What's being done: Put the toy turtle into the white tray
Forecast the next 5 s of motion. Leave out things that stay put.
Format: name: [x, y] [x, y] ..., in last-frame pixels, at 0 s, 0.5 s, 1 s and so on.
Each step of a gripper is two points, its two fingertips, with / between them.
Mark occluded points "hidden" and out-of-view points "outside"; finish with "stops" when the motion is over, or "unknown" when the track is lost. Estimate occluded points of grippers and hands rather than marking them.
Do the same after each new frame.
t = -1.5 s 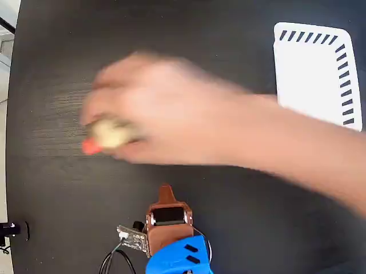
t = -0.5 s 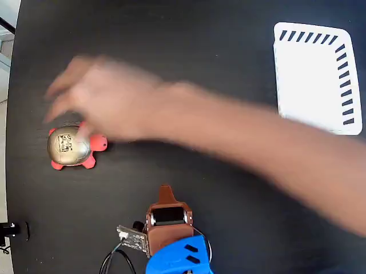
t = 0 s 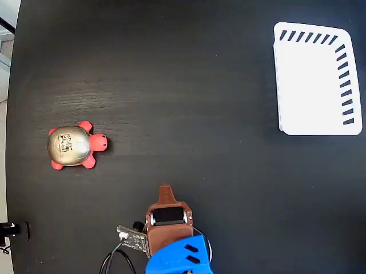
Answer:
brown gripper on blue arm: [165, 185]/[166, 189] [165, 185]/[166, 189] [165, 185]/[166, 189] [165, 185]/[166, 189] [165, 185]/[165, 189] [161, 185]/[162, 189] [152, 183]/[154, 188] [115, 170]/[117, 178] [77, 158]/[81, 168] [52, 143]/[58, 163] [52, 124]/[61, 165]

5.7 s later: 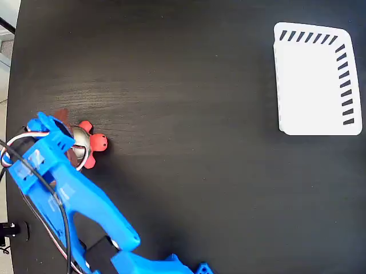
red toy turtle with gold shell: [74, 146] [74, 146] [74, 146] [77, 148] [94, 131] [112, 115] [210, 89] [287, 80] [317, 83] [316, 81] [308, 73]
brown gripper on blue arm: [65, 110]/[70, 164] [71, 114]/[72, 167] [67, 116]/[69, 168] [69, 127]/[70, 167] [87, 109]/[90, 151] [105, 91]/[109, 134] [209, 65]/[203, 107] [294, 59]/[280, 96] [327, 66]/[310, 99] [332, 60]/[311, 97] [339, 59]/[313, 100]

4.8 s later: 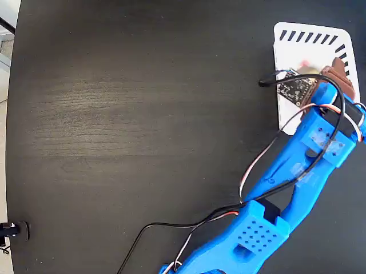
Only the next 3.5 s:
red toy turtle with gold shell: [314, 82] [300, 58] [297, 53] stops
brown gripper on blue arm: [338, 58]/[312, 99] [341, 61]/[314, 101] [316, 79]/[309, 95] [269, 74]/[268, 79] [189, 82]/[188, 87] [168, 138]/[169, 143] [172, 177]/[173, 181] [173, 182]/[174, 186]

